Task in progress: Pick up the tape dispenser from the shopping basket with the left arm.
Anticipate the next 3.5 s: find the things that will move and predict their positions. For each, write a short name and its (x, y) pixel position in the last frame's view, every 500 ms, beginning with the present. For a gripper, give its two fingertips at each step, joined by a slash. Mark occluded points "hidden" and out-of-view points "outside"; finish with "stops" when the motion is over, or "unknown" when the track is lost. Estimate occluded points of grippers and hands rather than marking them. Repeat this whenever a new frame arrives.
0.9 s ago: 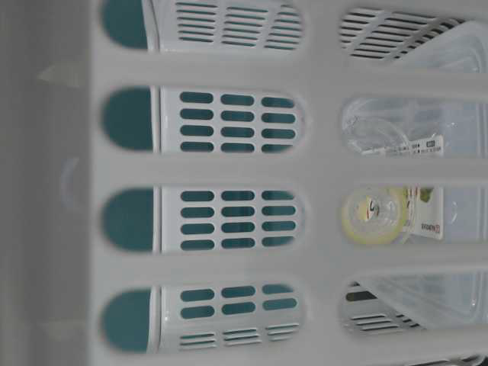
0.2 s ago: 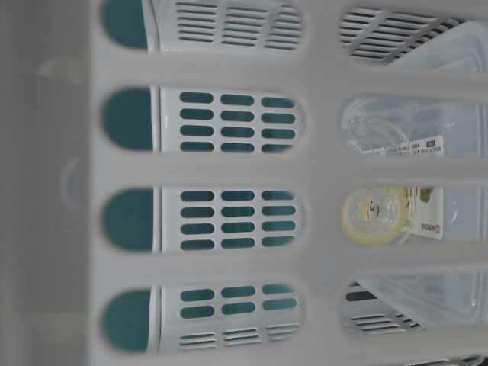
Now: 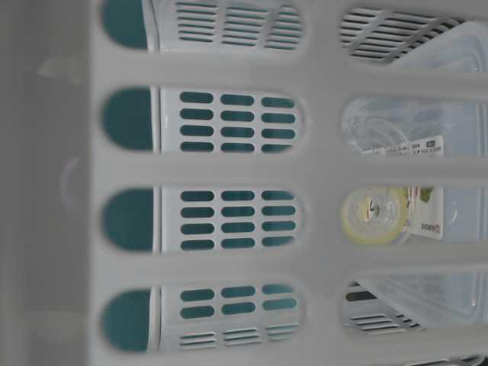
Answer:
clear tape dispenser with yellowish tape: (376, 185) (376, 185) (376, 185) (334, 182) (274, 178) hidden hidden hidden
black robot gripper: outside (207, 244)/(200, 227) (332, 206)/(321, 199) (338, 197)/(327, 193) (294, 200)/(285, 195) outside outside outside

